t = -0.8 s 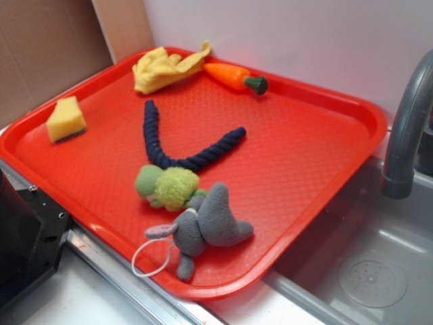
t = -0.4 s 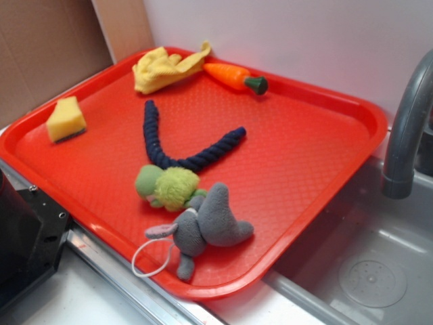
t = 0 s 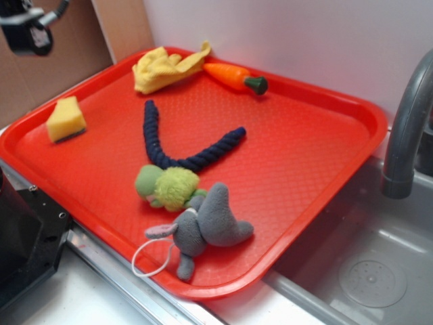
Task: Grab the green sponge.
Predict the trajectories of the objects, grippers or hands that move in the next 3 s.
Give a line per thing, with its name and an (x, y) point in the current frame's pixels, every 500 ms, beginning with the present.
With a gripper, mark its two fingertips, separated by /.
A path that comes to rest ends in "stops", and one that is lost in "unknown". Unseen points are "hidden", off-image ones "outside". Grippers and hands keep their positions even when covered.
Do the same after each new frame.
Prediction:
yellow and green sponge: (66, 121) (66, 121) (64, 122) (58, 126) (52, 131) (28, 50) (14, 1)
black robot gripper: outside outside (50, 96)/(6, 95) (66, 115)/(22, 114) (83, 135)/(37, 133) (61, 53)/(18, 51) (49, 3)/(7, 1)

